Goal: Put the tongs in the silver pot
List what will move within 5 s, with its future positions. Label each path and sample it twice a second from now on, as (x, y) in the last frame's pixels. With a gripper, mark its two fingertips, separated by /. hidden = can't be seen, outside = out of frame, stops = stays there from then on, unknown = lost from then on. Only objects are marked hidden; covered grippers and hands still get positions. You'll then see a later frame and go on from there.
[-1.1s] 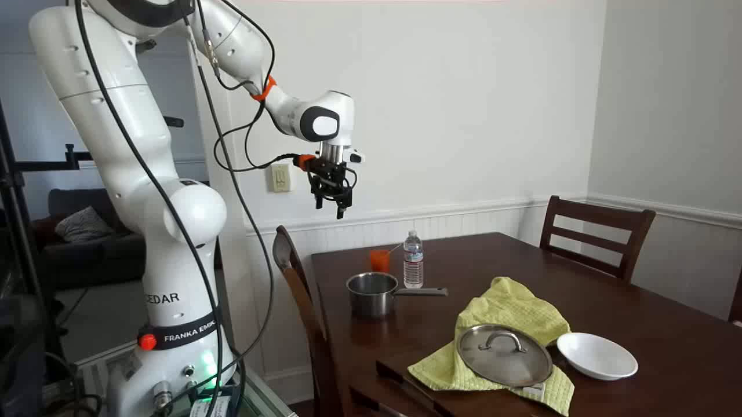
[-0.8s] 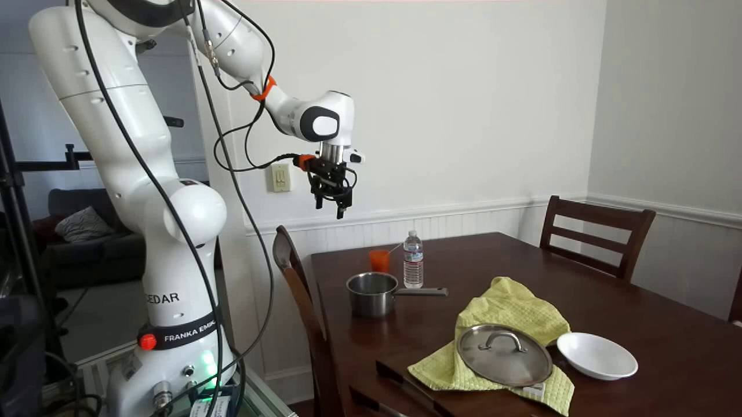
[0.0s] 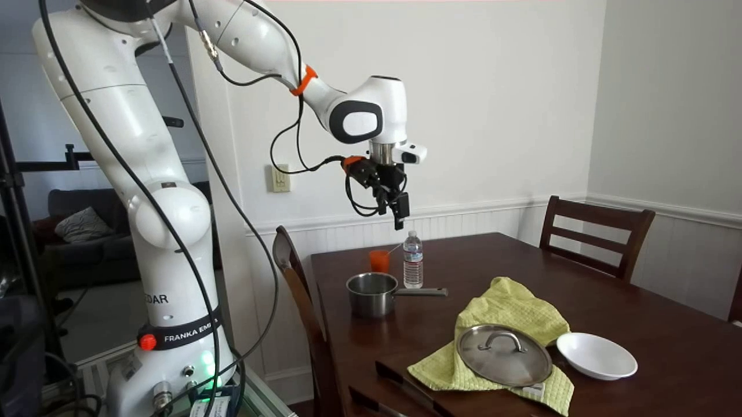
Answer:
black tongs: (417, 407) (417, 407) (417, 407) (417, 407) (417, 407) (417, 407) (418, 407) (419, 409) (421, 411) (432, 368) (444, 319)
gripper: (399, 229)/(384, 216) (403, 295)/(401, 269) (393, 329)/(401, 297) (420, 365)/(435, 329) (430, 397)/(446, 361) (434, 404)/(448, 368) outside/(450, 388) outside/(454, 413) outside outside (472, 354)/(473, 346)

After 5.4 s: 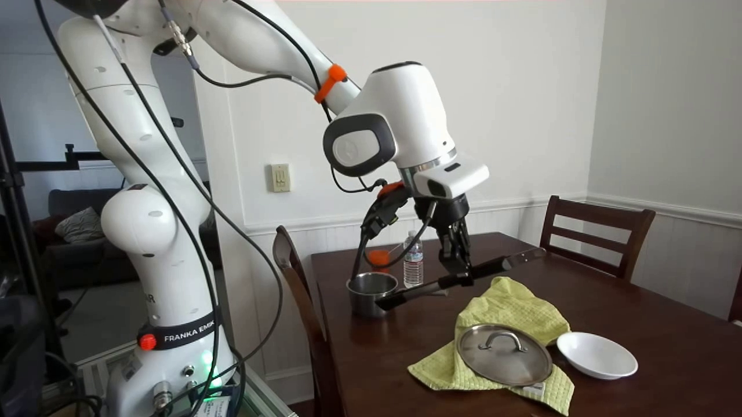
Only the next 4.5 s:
black tongs: (454, 279) (445, 274) (424, 257) (421, 257) (417, 254) (412, 264) (401, 264) (403, 267) (401, 270) (399, 272)
gripper: (469, 285)/(470, 278) (465, 273)/(466, 268) (441, 256)/(440, 254) (437, 255)/(436, 253) (429, 252)/(429, 249) (423, 262)/(422, 260) (412, 260)/(411, 258) (414, 264)/(413, 263) (410, 268)/(408, 266) (410, 269)/(407, 266)

